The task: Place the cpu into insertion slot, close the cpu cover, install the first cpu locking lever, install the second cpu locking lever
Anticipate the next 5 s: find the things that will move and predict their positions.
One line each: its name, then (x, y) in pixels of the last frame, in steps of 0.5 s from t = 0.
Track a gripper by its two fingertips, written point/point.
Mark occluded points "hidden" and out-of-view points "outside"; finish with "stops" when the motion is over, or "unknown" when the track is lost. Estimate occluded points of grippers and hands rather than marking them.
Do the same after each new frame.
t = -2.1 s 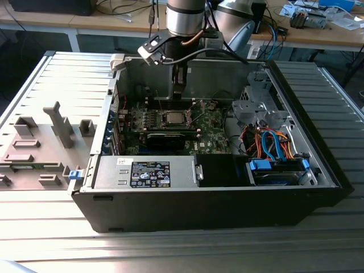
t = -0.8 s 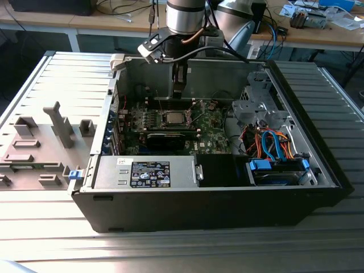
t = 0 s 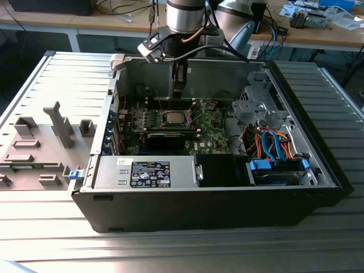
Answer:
gripper: (177, 100)/(177, 100) (177, 100)/(177, 100) (177, 99)/(177, 99) (177, 97)/(177, 97) (177, 97)/(177, 97) (177, 97)/(177, 97) (179, 97)/(179, 97) (181, 97)/(181, 97) (182, 97)/(182, 97) (184, 97)/(184, 97) (186, 97)/(186, 97)

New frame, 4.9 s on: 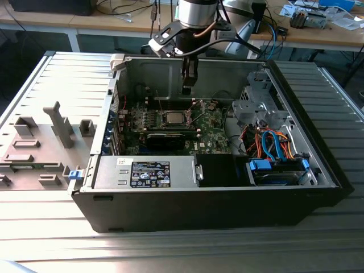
gripper: (186, 97)/(186, 97) (188, 97)/(188, 97) (190, 97)/(190, 97) (192, 97)/(192, 97) (194, 97)/(194, 97) (197, 97)/(197, 97) (199, 97)/(199, 97) (202, 97)/(202, 97) (213, 97)/(213, 97) (215, 97)/(215, 97) (217, 97)/(217, 97)

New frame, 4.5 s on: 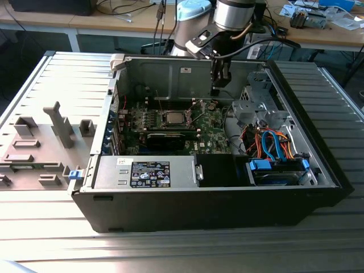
gripper: (215, 97)/(215, 97) (217, 97)/(217, 97) (218, 97)/(218, 97) (220, 97)/(220, 97) (224, 97)/(224, 97) (226, 97)/(226, 97) (228, 97)/(228, 97) (231, 98)/(231, 97) (232, 98)/(232, 97) (235, 98)/(235, 97) (236, 98)/(236, 98)

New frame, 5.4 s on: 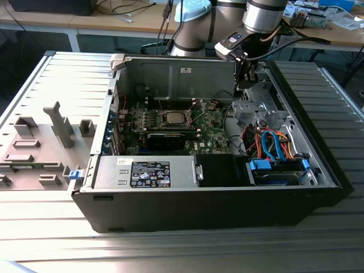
gripper: (238, 98)/(238, 98) (240, 98)/(240, 98) (241, 98)/(241, 98) (243, 98)/(242, 98) (244, 98)/(244, 98) (246, 98)/(245, 98) (245, 98)/(245, 98) (237, 97)/(237, 97) (230, 97)/(230, 97) (227, 100)/(227, 99) (226, 101)/(226, 101)

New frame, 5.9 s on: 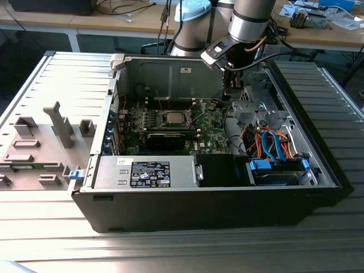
gripper: (226, 102)/(226, 101) (226, 102)/(226, 102) (226, 103)/(226, 103) (225, 104)/(225, 104) (222, 105)/(222, 105) (222, 106)/(222, 106) (221, 106)/(221, 106) (220, 106)/(220, 106) stops

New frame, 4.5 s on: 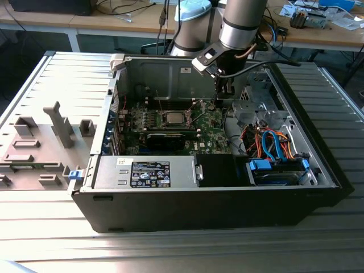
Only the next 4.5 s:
gripper: (219, 106)/(219, 106) (217, 107)/(217, 106) (215, 107)/(215, 106) (212, 107)/(212, 107) (212, 109)/(212, 108) (211, 109)/(211, 109) (208, 109)/(207, 109) (202, 109)/(202, 109) (199, 109)/(199, 109) (198, 109)/(198, 109)

